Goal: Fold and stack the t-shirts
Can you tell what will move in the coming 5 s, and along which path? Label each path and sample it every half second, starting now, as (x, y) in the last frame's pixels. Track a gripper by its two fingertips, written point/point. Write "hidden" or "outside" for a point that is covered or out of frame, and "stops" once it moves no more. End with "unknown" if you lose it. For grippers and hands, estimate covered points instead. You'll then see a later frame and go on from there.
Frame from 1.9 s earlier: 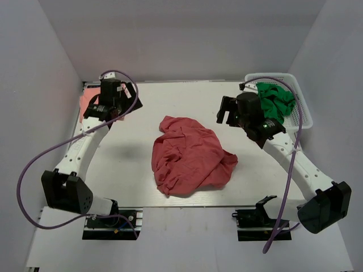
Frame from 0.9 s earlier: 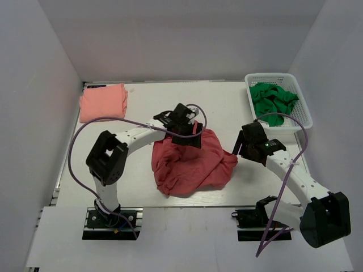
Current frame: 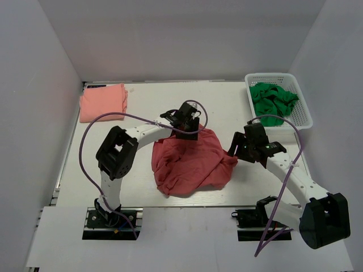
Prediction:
red t-shirt: (191, 157) (191, 157) (191, 157) (193, 153) (202, 140) (203, 106) (200, 108) (203, 126) (196, 130) (190, 124) (188, 124)
robot's left gripper: (187, 138)/(197, 139) (177, 137)/(190, 138) (187, 137)/(191, 137) (190, 134)/(190, 134) (166, 96)/(166, 96) (106, 72)/(106, 72) (62, 84)/(62, 84) (96, 90)/(96, 90) (120, 97)/(120, 97) (125, 94)/(125, 94) (127, 93)/(143, 88)
robot's right gripper: (228, 153)/(241, 157) (228, 154)/(240, 157) (227, 159)/(238, 162) (231, 160)/(231, 160) (248, 125)/(248, 125) (290, 88)/(290, 88) (325, 77)/(325, 77) (280, 86)/(280, 86) (242, 92)/(242, 92) (234, 80)/(234, 80) (220, 82)/(237, 82)

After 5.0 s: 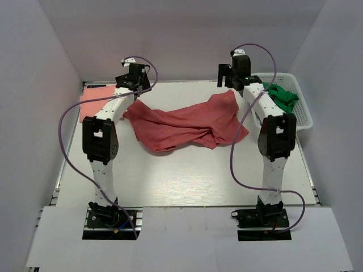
red t-shirt: (188, 124) (188, 124) (188, 124) (188, 124) (188, 124) (187, 124) (188, 122) (205, 119) (199, 113) (199, 129) (203, 153)
robot's left gripper: (127, 93)/(143, 88) (165, 135)/(180, 137) (164, 147)/(178, 149) (169, 154)/(173, 155) (164, 152)/(164, 152) (158, 152)/(158, 152) (155, 140)/(155, 140) (121, 96)/(121, 96) (56, 82)/(56, 82) (21, 84)/(21, 84) (93, 88)/(93, 88)
robot's right gripper: (220, 82)/(237, 82) (227, 112)/(244, 116) (229, 121)/(246, 127) (234, 127)/(246, 134) (237, 134)/(246, 143) (237, 133)/(241, 137) (242, 127)/(242, 127) (288, 66)/(288, 66) outside outside (328, 53)/(328, 53)

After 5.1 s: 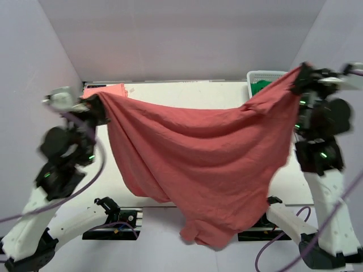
red t-shirt: (204, 158) (197, 156) (193, 147) (193, 145) (193, 145) (193, 145) (193, 145) (194, 141) (193, 137) (187, 144) (181, 151)
robot's left gripper: (101, 91)/(101, 91) (124, 108)/(124, 108) (126, 96)/(133, 94) (124, 95)/(141, 90) (124, 155)/(141, 147) (136, 176)/(148, 168) (140, 178)/(149, 172) (140, 168)/(140, 168) (123, 153)/(123, 153) (102, 142)/(102, 142) (98, 160)/(115, 146)
robot's right gripper: (305, 62)/(305, 62) (253, 81)/(253, 81) (236, 67)/(237, 68) (222, 70)/(239, 72) (195, 154)/(210, 148) (187, 186)/(197, 174) (187, 181)/(192, 177) (196, 159)/(196, 159) (210, 149)/(210, 149) (199, 163)/(199, 163) (196, 178)/(206, 168)

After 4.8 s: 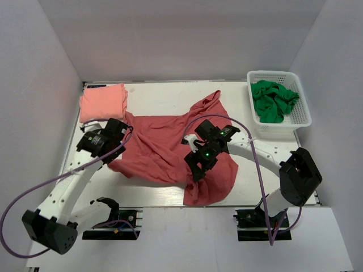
red t-shirt: (181, 150) (180, 152) (187, 141) (192, 129) (192, 120) (192, 120) (192, 120) (189, 123) (187, 125) stops
robot's left gripper: (100, 162)/(114, 152) (116, 147)/(133, 137) (140, 138)/(156, 132) (149, 111)/(164, 107) (142, 112)/(158, 108) (118, 155)/(133, 145) (129, 149)/(135, 145) (132, 162)/(133, 161) (119, 145)/(133, 135) (124, 145)/(135, 138) (130, 146)/(134, 143)
robot's right gripper: (194, 180)/(201, 172) (200, 165)/(215, 159) (208, 152)/(224, 151) (220, 113)/(235, 114) (209, 104)/(226, 102) (219, 159)/(235, 163) (213, 170)/(224, 174) (225, 176)/(225, 176) (233, 183)/(233, 183) stops

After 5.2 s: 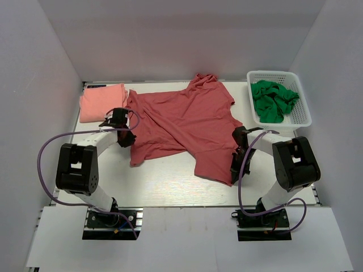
red t-shirt: (187, 125) (185, 125) (184, 113) (183, 104) (191, 115) (195, 151) (191, 150) (188, 148) (187, 143) stops
robot's left gripper: (131, 143)/(132, 143) (131, 137)/(131, 137) (124, 105)/(124, 105) (104, 72)/(104, 72) (65, 56)/(65, 56) (47, 79)/(47, 79) (112, 83)/(112, 83) (132, 97)/(132, 97) (133, 89)/(146, 83) (135, 80)/(149, 74) (135, 136)/(150, 129)
robot's right gripper: (233, 183)/(233, 183) (234, 178)/(234, 178) (250, 119)/(250, 119) (290, 70)/(290, 70) (349, 67)/(349, 67) outside (273, 58)/(273, 58) (235, 79)/(235, 79) (220, 72)/(229, 73) (212, 72)/(228, 71) (215, 133)/(230, 136)

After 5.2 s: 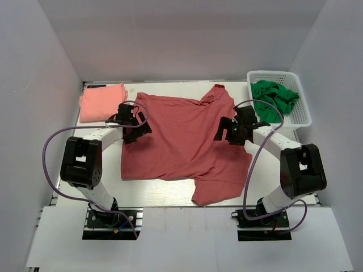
red t-shirt: (187, 144) (185, 145) (184, 146) (184, 145) (186, 131) (187, 125) (187, 125) (187, 124) (186, 123) stops
robot's left gripper: (136, 140)/(150, 132) (127, 153)/(141, 143) (128, 124)/(142, 114) (131, 127)/(148, 125) (137, 112)/(152, 110) (141, 103)/(157, 102) (128, 126)/(146, 121) (126, 149)/(144, 143) (128, 150)/(145, 144) (131, 147)/(148, 142) (132, 147)/(149, 142)
robot's right gripper: (215, 139)/(229, 142) (220, 145)/(234, 150) (222, 136)/(238, 138) (219, 136)/(236, 136) (217, 123)/(233, 124) (215, 116)/(230, 111) (203, 166)/(216, 154) (209, 172)/(213, 168) (213, 158)/(213, 157) (220, 134)/(222, 132) (213, 133)/(226, 125)

